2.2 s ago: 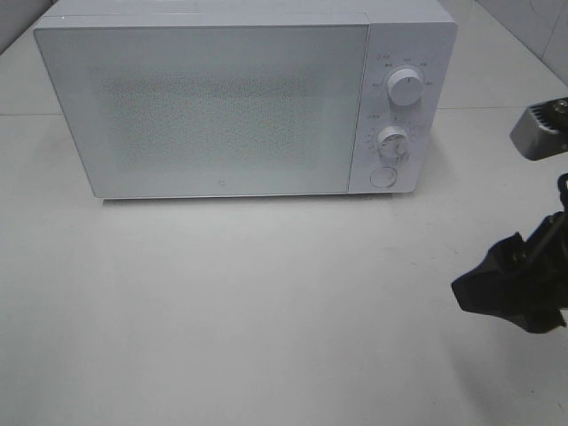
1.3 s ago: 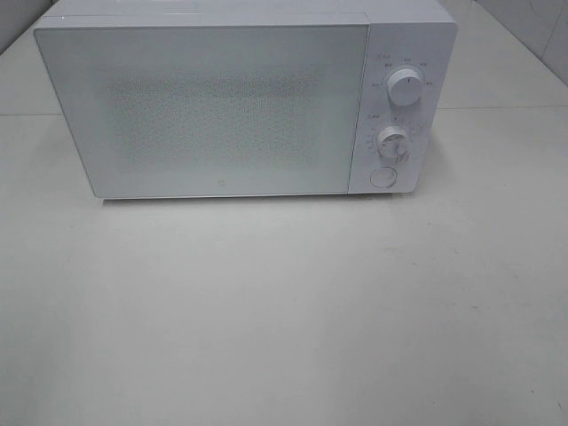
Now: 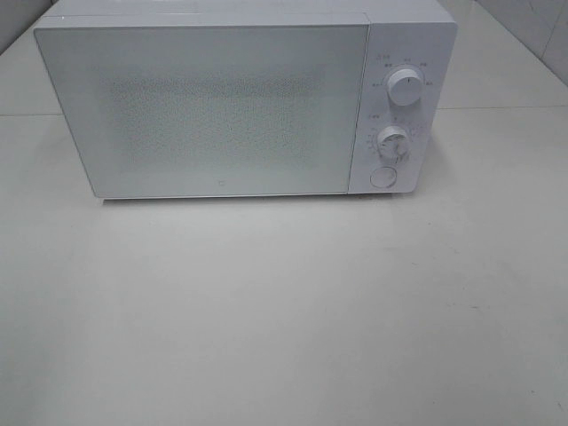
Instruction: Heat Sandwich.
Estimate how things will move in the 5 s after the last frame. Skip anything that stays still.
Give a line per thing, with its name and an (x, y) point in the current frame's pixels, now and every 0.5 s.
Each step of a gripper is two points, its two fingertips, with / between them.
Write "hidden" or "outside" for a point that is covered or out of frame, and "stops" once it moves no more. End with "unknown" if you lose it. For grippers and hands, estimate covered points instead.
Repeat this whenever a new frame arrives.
black robot gripper: outside outside outside outside (522, 108)/(525, 90) (478, 108)/(482, 91) (451, 140)/(456, 122) (420, 170)/(425, 154) (391, 194)/(397, 180) (393, 185)/(402, 172) (414, 169)/(423, 160)

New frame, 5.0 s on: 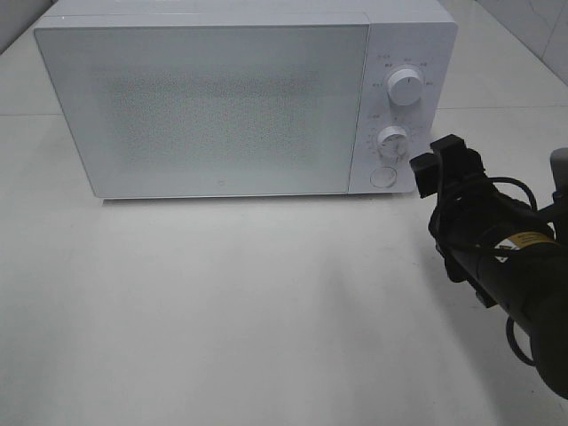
white microwave door: (211, 111) (211, 111) (211, 111) (211, 111) (211, 111) (211, 111) (211, 113) (195, 138) (156, 180) (132, 194) (131, 194)
black robot gripper: (414, 169)/(423, 160) (421, 202)/(424, 193) (420, 209)/(423, 201) (402, 200)/(405, 194) (379, 188)/(382, 183) (380, 183)/(383, 178) (379, 179)/(382, 174) stops

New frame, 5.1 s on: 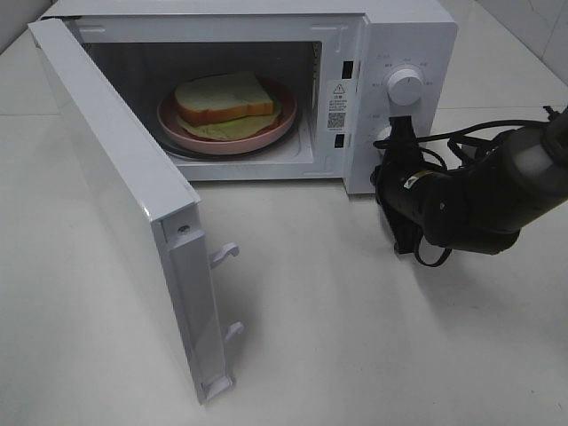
black robot gripper: (377, 178)/(381, 172) (381, 204)/(387, 196) (385, 227)/(392, 217) (389, 236)/(394, 224) (411, 264)/(417, 248) (454, 269)/(453, 248) (468, 291)/(468, 224) (444, 241)/(444, 171) (355, 197)/(355, 134) (300, 178)/(300, 121) (266, 171)/(266, 119)

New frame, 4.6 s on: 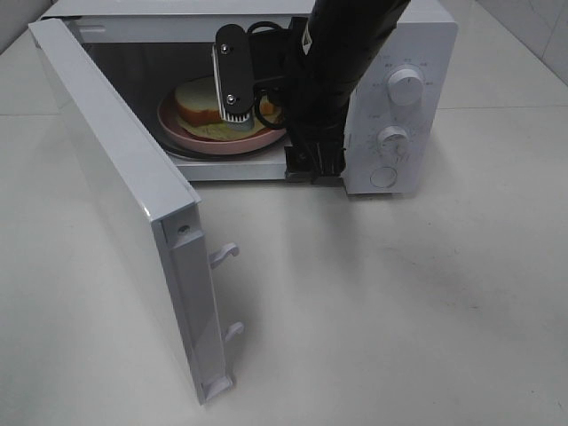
pink plate with sandwich: (227, 114) (227, 114) (227, 114) (227, 114) (229, 115) (233, 116) (234, 121) (232, 132) (236, 143) (271, 161) (329, 189)
black robot gripper: (288, 174)/(288, 119) (261, 170)/(261, 119) (240, 167)/(240, 122) (239, 164)/(239, 128) (241, 159)/(241, 133) (246, 155)/(246, 138) (252, 154)/(253, 144) (262, 161)/(265, 150) (278, 168)/(283, 157) (326, 183)/(332, 169) (393, 206)/(400, 189)

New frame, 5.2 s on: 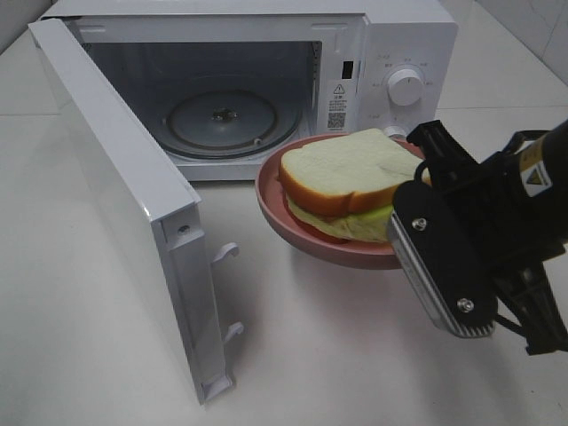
pink plate with sandwich: (352, 200) (419, 227) (483, 231) (533, 214) (564, 192) (566, 173) hidden hidden hidden hidden hidden
black robot gripper: (420, 216)/(428, 197) (499, 238)/(509, 217) (564, 244)/(566, 222) outside outside outside outside outside (561, 268)/(566, 257) (556, 272)/(566, 262) (548, 279)/(565, 267)

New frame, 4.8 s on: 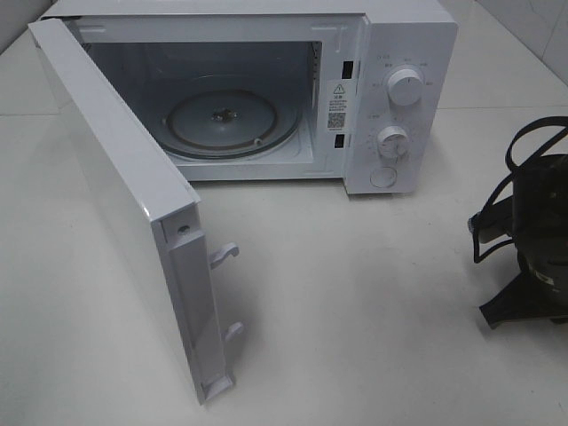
black robot gripper: (550, 278)/(564, 268) (546, 281)/(566, 265) (534, 290)/(566, 260) (532, 282)/(566, 247) outside outside outside outside outside outside outside

